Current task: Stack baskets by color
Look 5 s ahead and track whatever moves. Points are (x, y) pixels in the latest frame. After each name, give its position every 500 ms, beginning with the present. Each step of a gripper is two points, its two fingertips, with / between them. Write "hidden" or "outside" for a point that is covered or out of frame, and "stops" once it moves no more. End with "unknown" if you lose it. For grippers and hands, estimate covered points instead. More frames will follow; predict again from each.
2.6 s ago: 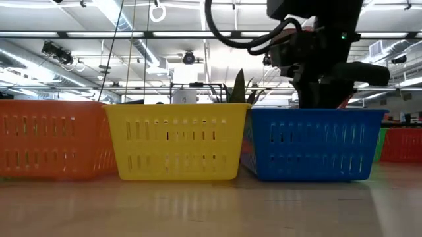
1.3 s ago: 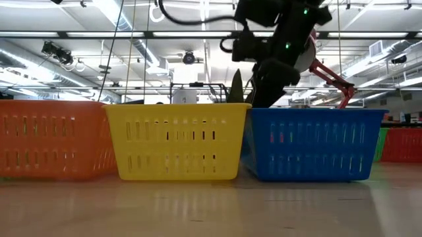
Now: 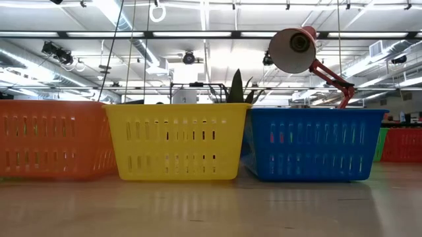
red plastic basket: (409, 145) (409, 145) (409, 145) (409, 145) (409, 145) (409, 145) (408, 142) (395, 118) (364, 66) (394, 115) (394, 130)
green plastic basket: (357, 145) (357, 145) (357, 145) (357, 145) (357, 145) (357, 145) (357, 145) (357, 145) (357, 145) (346, 124) hidden
robot's right gripper: outside outside (383, 96)/(368, 93) (337, 103)/(324, 101) (374, 101)/(363, 99) (416, 134)/(402, 130) (406, 137)/(401, 136) (374, 94)/(374, 94) (380, 20)/(379, 20) outside (415, 101)/(400, 100)

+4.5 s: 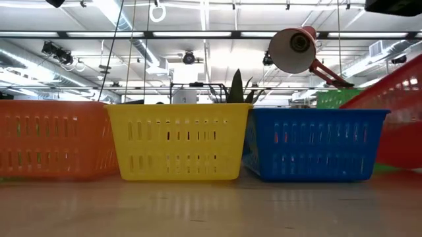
red plastic basket: (394, 115) (394, 130) (398, 142) (396, 143) (383, 116) (393, 110) (404, 144) (399, 144) stops
robot's left gripper: outside outside outside outside outside outside outside outside outside (159, 56)/(160, 56) (172, 116)/(169, 119)
robot's right gripper: outside (415, 101)/(400, 100) (376, 54)/(367, 55) (353, 135)/(351, 135) (347, 86)/(346, 86) (367, 100)/(365, 100) (398, 116)/(386, 114) (341, 149)/(341, 148) (347, 122)/(346, 121) outside outside

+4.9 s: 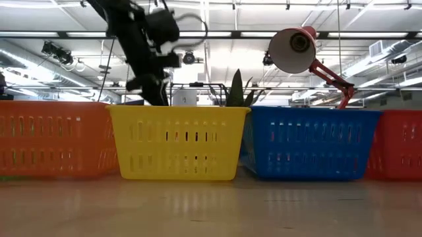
orange plastic basket: hidden hidden hidden (96, 38) (86, 48) (70, 68) (63, 78) (63, 78) (62, 85) (58, 117) (57, 130)
robot's left gripper: (169, 109)/(166, 111) (177, 138)/(173, 142) (155, 97)/(155, 98) outside (102, 10)/(104, 8) (85, 24)/(100, 13) outside outside (49, 49)/(49, 49) (51, 63)/(51, 63) (166, 78)/(164, 78)

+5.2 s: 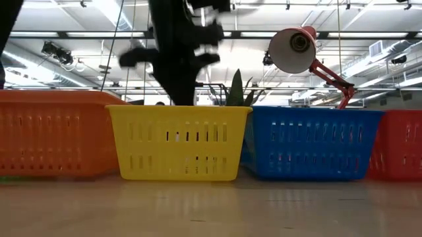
robot's left gripper: (188, 105)/(181, 106) (201, 132)/(190, 135) (188, 120)/(187, 121) outside outside outside outside outside outside outside outside

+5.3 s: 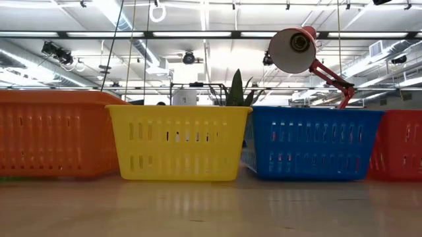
green plastic basket: hidden hidden hidden hidden hidden hidden hidden hidden (286, 86) (193, 58) (167, 54)
robot's left gripper: outside outside outside outside outside (77, 12)/(76, 12) (76, 13)/(76, 12) (77, 13)/(76, 13) (77, 13)/(76, 13) outside (150, 5)/(141, 13)
robot's right gripper: outside outside outside outside (272, 61)/(273, 61) (330, 105)/(329, 105) (383, 130)/(372, 128) (379, 138)/(378, 137) (317, 77)/(317, 77) (221, 48)/(221, 48) (189, 54)/(189, 54)

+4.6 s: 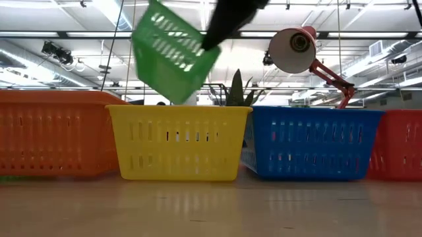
green plastic basket: (174, 53) (166, 55) (159, 58) (153, 61) (117, 72) (62, 89) (7, 105) hidden hidden hidden hidden
robot's left gripper: outside (154, 19)/(144, 27) (155, 44)/(150, 48) (140, 49)/(139, 49) (66, 35)/(64, 35) outside outside outside outside outside (63, 84)/(62, 84)
robot's right gripper: (205, 50)/(206, 50) (191, 55)/(191, 55) (191, 55)/(192, 55) (182, 41)/(182, 41) outside outside outside outside stops

